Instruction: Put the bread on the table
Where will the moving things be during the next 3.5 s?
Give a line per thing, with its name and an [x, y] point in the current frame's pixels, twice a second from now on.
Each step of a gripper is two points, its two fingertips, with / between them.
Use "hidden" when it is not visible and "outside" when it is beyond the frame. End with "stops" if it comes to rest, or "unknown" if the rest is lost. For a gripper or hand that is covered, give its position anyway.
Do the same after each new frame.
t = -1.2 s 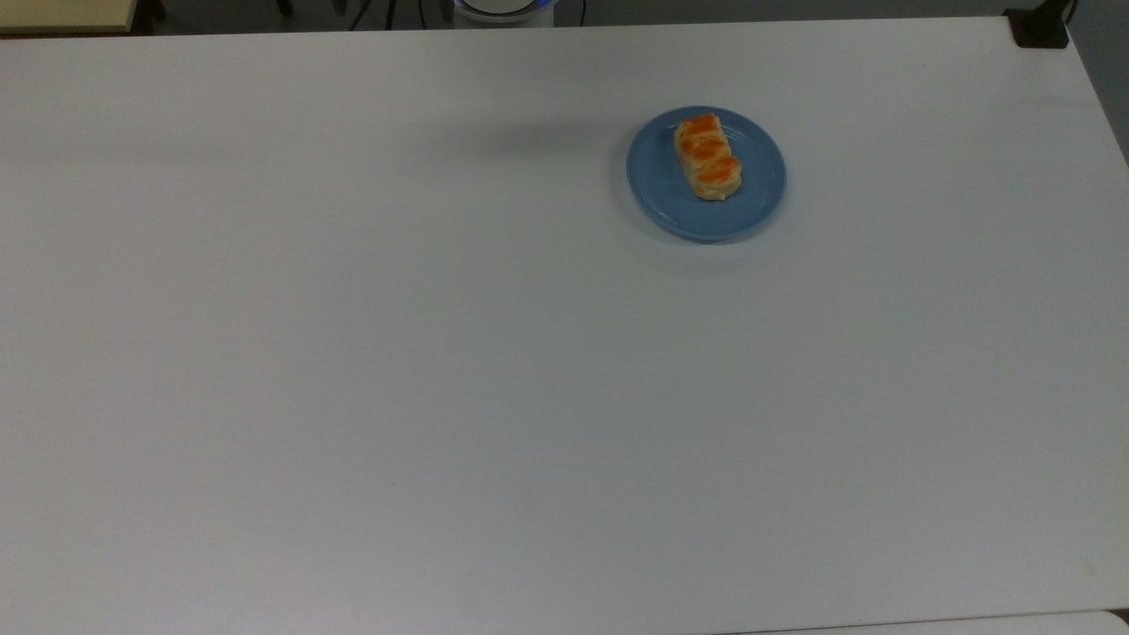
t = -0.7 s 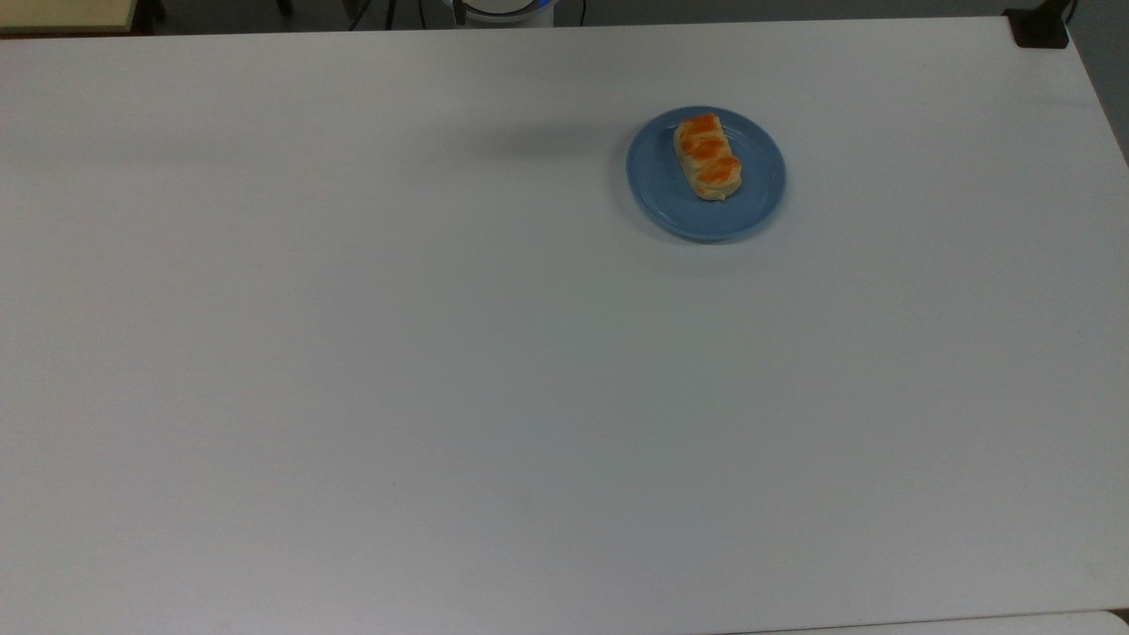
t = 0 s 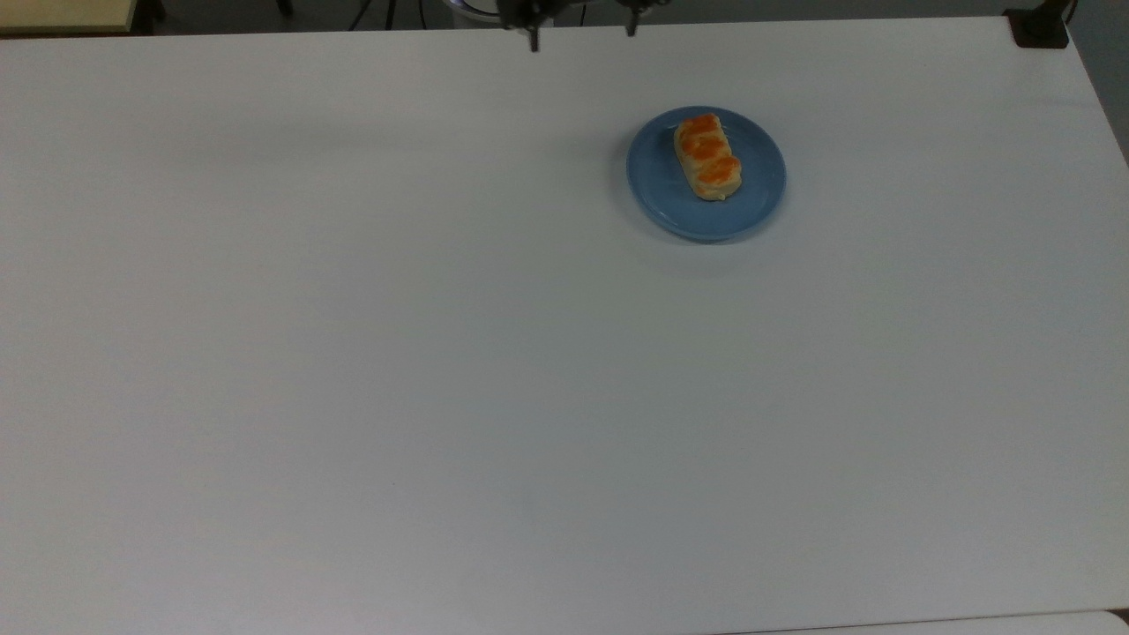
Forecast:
toasted bread roll: [707, 157] [707, 157] [707, 157] [705, 165] [623, 204] [530, 275] [516, 328] [510, 328]
robot gripper: [534, 51]/[630, 35] [638, 105]/[718, 87] [671, 151]/[739, 134] [683, 176]/[733, 161] [603, 207]/[646, 200] [503, 270]/[558, 270] [483, 301]/[559, 307] [473, 273]/[564, 284]

